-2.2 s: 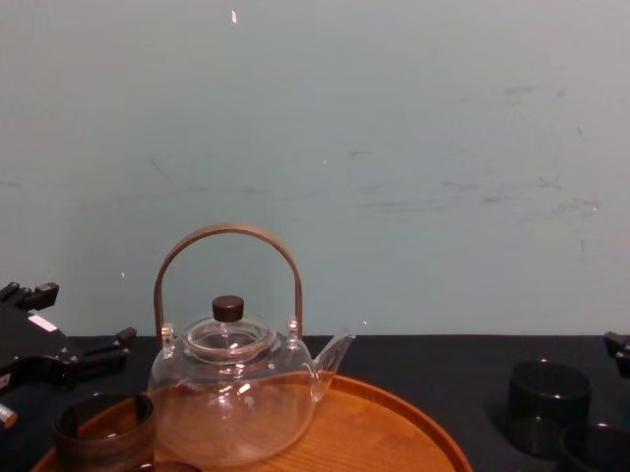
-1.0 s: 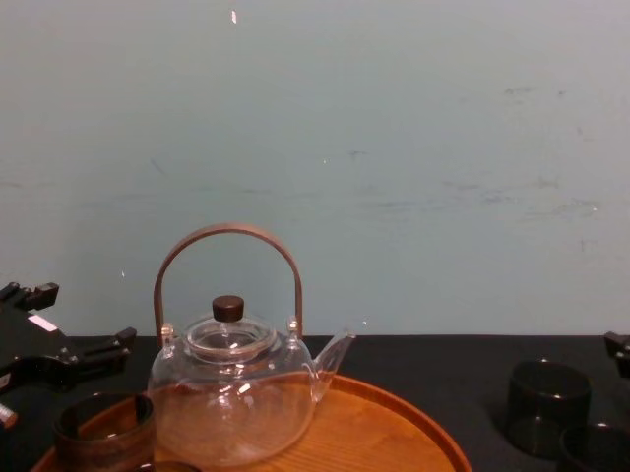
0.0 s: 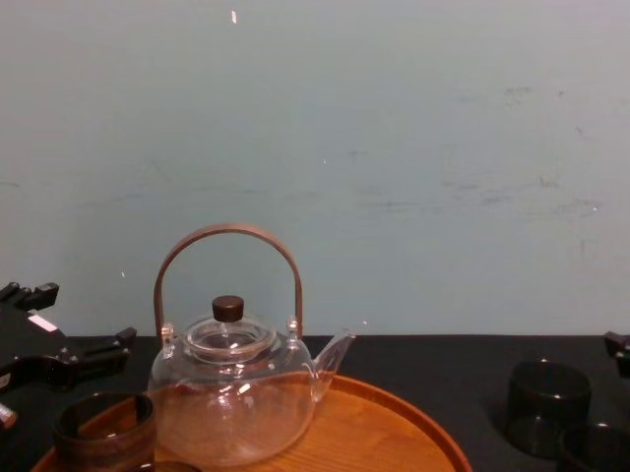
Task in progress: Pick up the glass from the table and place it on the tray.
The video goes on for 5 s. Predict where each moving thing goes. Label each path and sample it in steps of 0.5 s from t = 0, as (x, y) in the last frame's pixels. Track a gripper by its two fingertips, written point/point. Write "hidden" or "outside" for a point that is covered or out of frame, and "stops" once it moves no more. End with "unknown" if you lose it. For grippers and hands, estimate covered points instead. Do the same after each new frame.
right gripper: (607, 342)/(628, 303) (612, 353)/(628, 313) (621, 372)/(628, 329) (593, 426)/(628, 373) (588, 459)/(628, 404) (598, 470)/(628, 417) (590, 470)/(628, 433) (579, 470)/(625, 438) (566, 470)/(619, 440) (554, 470)/(613, 443) (543, 470)/(607, 440)

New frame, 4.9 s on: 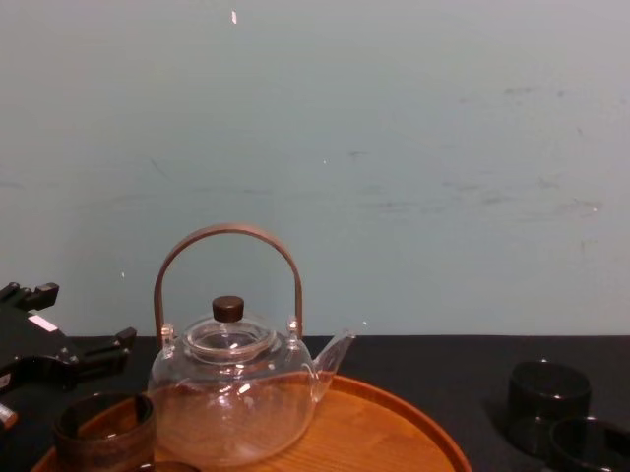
dark tinted glass: (593, 470) (592, 470) (592, 470) (558, 455) (484, 450) (410, 459) (354, 465) (317, 470) (297, 470) stops
right gripper: (543, 470)/(607, 440) (542, 470)/(606, 440) (543, 470)/(606, 440) (510, 459)/(570, 412) (433, 461)/(494, 408) (357, 470)/(422, 414) (300, 470)/(367, 420) (264, 470)/(331, 442) (244, 470)/(309, 461) (241, 470)/(305, 470) (239, 470)/(305, 470)

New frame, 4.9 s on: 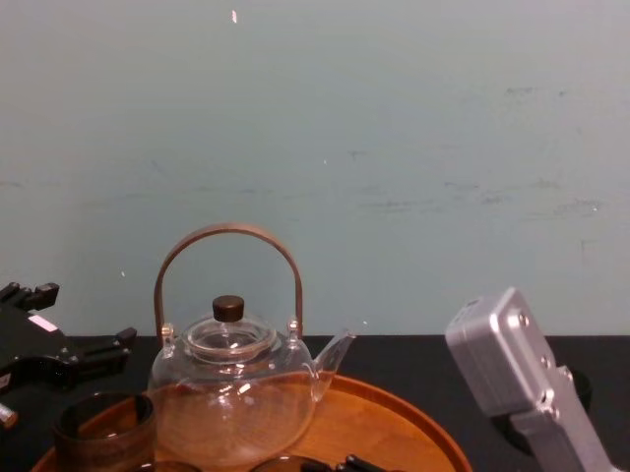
right gripper: (240, 470)/(304, 470) (234, 470)/(308, 469) (282, 442)/(353, 387) (374, 427)/(431, 358) (496, 420)/(530, 364) (617, 413)/(628, 370) (583, 408)/(618, 370) (548, 403)/(606, 371) (529, 397)/(590, 366) (509, 395)/(566, 364) (505, 399)/(560, 369)

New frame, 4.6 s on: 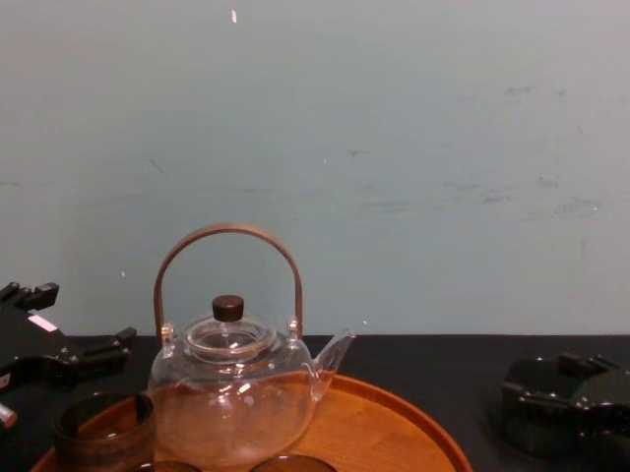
dark tinted glass: (543, 407) (543, 407) (542, 407) (541, 407) (540, 407) (499, 403) (458, 398) (417, 393) (384, 406) (372, 419) (370, 421)
right gripper: (505, 394)/(561, 364) (505, 401)/(560, 371) (504, 407)/(559, 377) (504, 407)/(558, 379) (504, 405)/(557, 379) (463, 402)/(515, 371) (422, 399)/(473, 364) (381, 396)/(431, 357) (348, 412)/(398, 368) (335, 425)/(386, 380) (334, 427)/(386, 382)

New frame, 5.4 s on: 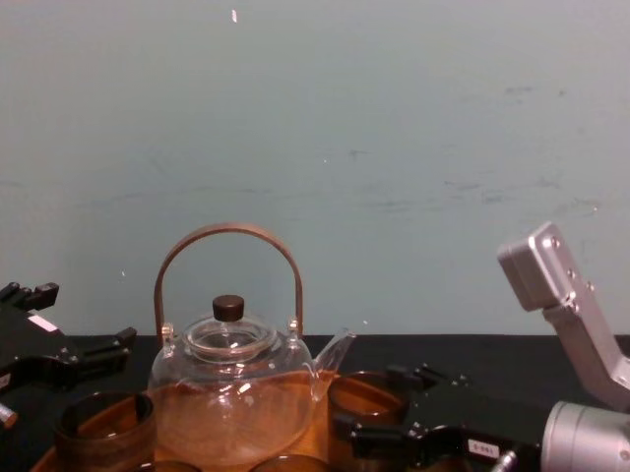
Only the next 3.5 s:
right gripper: (335, 424)/(389, 377) (372, 369)/(427, 322) (427, 317)/(482, 272) (540, 314)/(601, 277) (586, 339)/(628, 301) stops

